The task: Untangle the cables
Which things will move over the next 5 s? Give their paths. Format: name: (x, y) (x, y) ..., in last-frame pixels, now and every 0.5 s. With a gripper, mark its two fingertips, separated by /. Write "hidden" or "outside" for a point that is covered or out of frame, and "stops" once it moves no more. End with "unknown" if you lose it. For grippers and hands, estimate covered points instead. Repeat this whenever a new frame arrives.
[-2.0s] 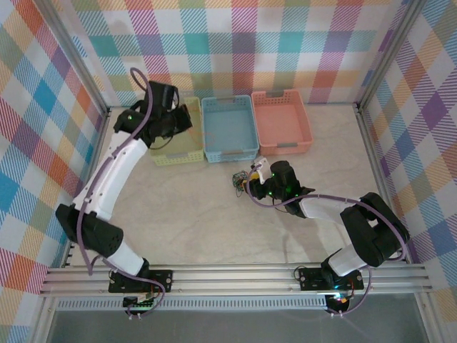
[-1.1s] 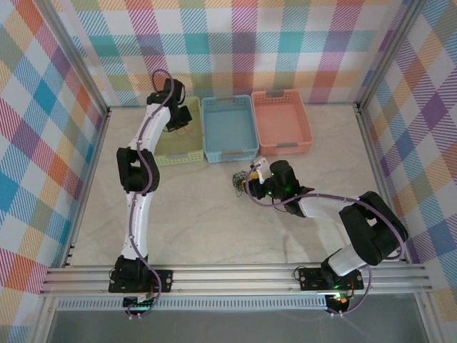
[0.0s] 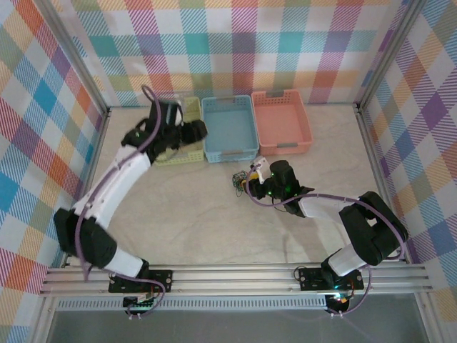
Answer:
green cable: (240, 180) (240, 180) (240, 180) (240, 180) (238, 183) (235, 185) (233, 186) (233, 187) (233, 187) (234, 187) (234, 183)
black cable: (240, 184) (240, 184) (240, 184) (241, 184) (238, 187) (236, 190) (235, 191) (235, 192) (235, 192) (234, 191) (234, 186)
orange cable: (241, 184) (241, 184) (242, 183) (241, 184) (238, 187) (235, 189) stops
robot's left gripper: (188, 135)/(201, 130) (212, 178)/(223, 175) (216, 181)/(226, 178) (218, 182)/(229, 179) (225, 187)/(232, 185) (227, 185)/(231, 184) (228, 186)/(234, 186) (230, 186)/(234, 186) (230, 188)/(232, 188) (229, 186)/(229, 186) (230, 184)/(231, 184)
robot's right gripper: (244, 182)/(250, 178) (241, 184)/(248, 179) (241, 184)/(243, 183) (244, 183)/(244, 183) (240, 186)/(240, 186) (237, 189)/(237, 189) (236, 190)/(236, 190) (236, 190)/(236, 190) (236, 190)/(236, 190) (238, 189)/(242, 185) (242, 183)/(248, 180)

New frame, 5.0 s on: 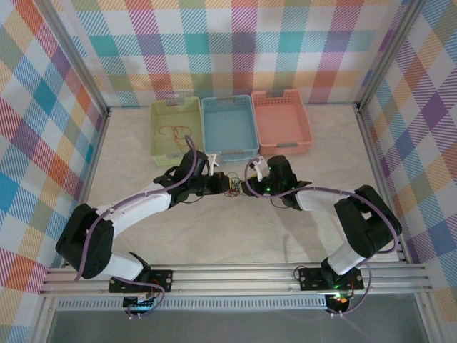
green cable: (234, 183) (236, 183) (238, 182) (241, 183) (244, 184) (245, 184) (244, 179) (241, 179) (244, 181) (243, 183) (242, 185)
black cable: (234, 186) (237, 186) (239, 187) (242, 188) (244, 189) (245, 188) (243, 184) (239, 184) (241, 187) stops
orange cable: (233, 189) (235, 189) (237, 189) (239, 191) (241, 192) (243, 192) (241, 188) (236, 188) (239, 191) stops
robot's left gripper: (230, 184)/(231, 184) (231, 182)/(231, 182) (233, 183)/(233, 183) (239, 186)/(239, 186) (243, 186)/(243, 186) (240, 182)/(241, 182) (235, 178)/(235, 178) (233, 178)/(233, 178) (238, 181)/(238, 181) (240, 184)/(240, 184) (243, 187)/(244, 187)
robot's right gripper: (242, 183)/(248, 180) (242, 185)/(248, 180) (237, 185)/(244, 178) (240, 183)/(249, 175) (248, 178)/(257, 173) (256, 178)/(266, 175) (263, 176)/(272, 173) (243, 185)/(250, 178) (235, 193)/(240, 184) (234, 194)/(238, 184) (233, 192)/(236, 186)

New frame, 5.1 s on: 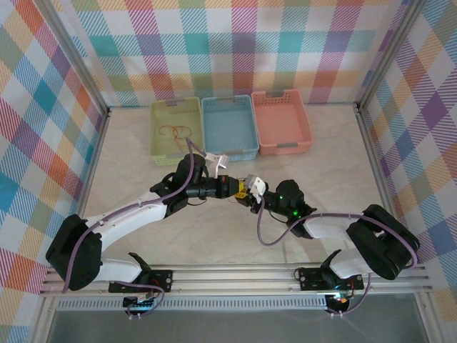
green cable: (242, 186) (239, 180) (236, 170) (233, 169) (231, 171) (236, 175) (241, 177) (240, 172) (235, 168) (214, 165) (204, 161)
black cable: (241, 191) (233, 188) (229, 181) (229, 179) (227, 182) (231, 189) (236, 195) stops
orange cable: (238, 194) (230, 193) (227, 185) (227, 183) (226, 184) (230, 190) (236, 194) stops
robot's left gripper: (243, 186)/(243, 186) (239, 180)/(240, 180) (230, 176)/(230, 176) (222, 168)/(222, 168) (222, 167)/(222, 167) (233, 176)/(233, 176) (242, 184)/(242, 184) (243, 179)/(243, 179) (222, 166)/(222, 166) (198, 163)/(199, 163) (165, 162)/(165, 162)

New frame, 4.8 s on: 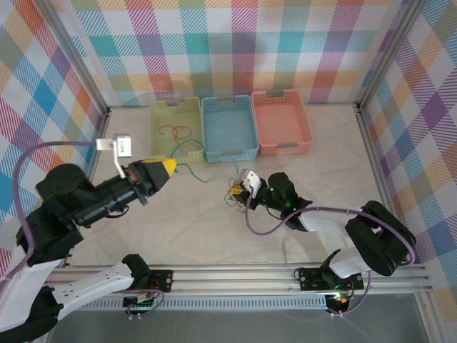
green cable: (200, 163) (212, 159) (222, 177) (228, 181) (224, 183) (216, 185) (216, 189) (243, 198) (247, 192) (243, 199) (243, 199)
robot's left gripper: (177, 161)/(177, 161) (186, 165)/(186, 165) (214, 176)/(214, 176) (219, 178)/(219, 178) (216, 177)/(216, 177) (199, 183)/(199, 183) (179, 196)/(179, 196) (191, 190)/(192, 190) (207, 187)/(224, 193) (215, 204)/(230, 198) (233, 196)/(236, 194)
robot's right gripper: (232, 189)/(235, 183) (235, 189)/(241, 180) (233, 194)/(237, 184) (234, 191)/(240, 180) (238, 182)/(241, 178) (246, 175)/(246, 175) (260, 167)/(261, 167) stops

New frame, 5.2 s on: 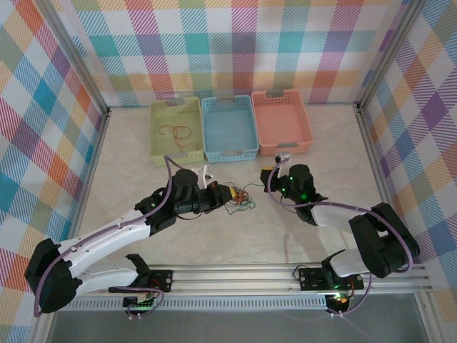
green cable: (243, 199) (251, 168) (269, 131) (278, 120) (275, 129) (269, 129) stops
robot's left gripper: (235, 194)/(235, 194) (237, 160)/(237, 160) (256, 122)/(256, 122) (272, 110)/(272, 110) (260, 116)/(277, 115) (246, 112)/(264, 111) (207, 171)/(222, 169) (213, 180)/(228, 179) (213, 183)/(226, 181) (208, 182)/(220, 180) (208, 183)/(220, 180)
robot's right gripper: (261, 170)/(262, 170) (280, 163)/(294, 165) (292, 167)/(304, 172) (289, 169)/(302, 173) (285, 169)/(298, 172) (282, 170)/(294, 172) (266, 171)/(277, 171) (246, 177)/(256, 173) (238, 181)/(245, 176) (232, 188)/(238, 183) (232, 189)/(238, 185)

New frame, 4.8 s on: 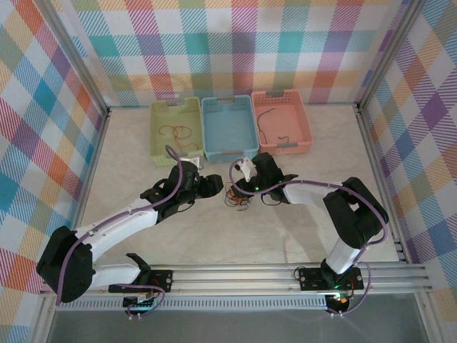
black cable: (238, 197) (238, 197) (239, 197) (241, 198) (242, 199) (243, 199) (243, 199) (244, 199) (241, 199) (226, 194) (226, 204)
orange cable: (237, 196) (237, 196) (239, 196) (241, 196) (243, 197) (243, 197) (244, 197) (245, 197) (242, 197) (228, 192) (226, 201)
robot's left gripper: (208, 182)/(220, 180) (207, 181)/(219, 179) (208, 187)/(221, 185) (222, 192)/(230, 191) (232, 193)/(242, 195) (230, 182)/(241, 186) (236, 180)/(246, 184) (240, 179)/(249, 185) (244, 181)/(244, 181) (233, 170)/(233, 170) (230, 174)/(230, 174)
robot's right gripper: (232, 188)/(238, 183) (233, 189)/(237, 187) (238, 186)/(238, 186) (238, 181)/(239, 180) (240, 177)/(240, 177) (239, 174)/(239, 174) (243, 173)/(243, 172) (241, 173)/(241, 173) (236, 177)/(237, 177) (236, 180)/(242, 173) (230, 191)/(234, 182)

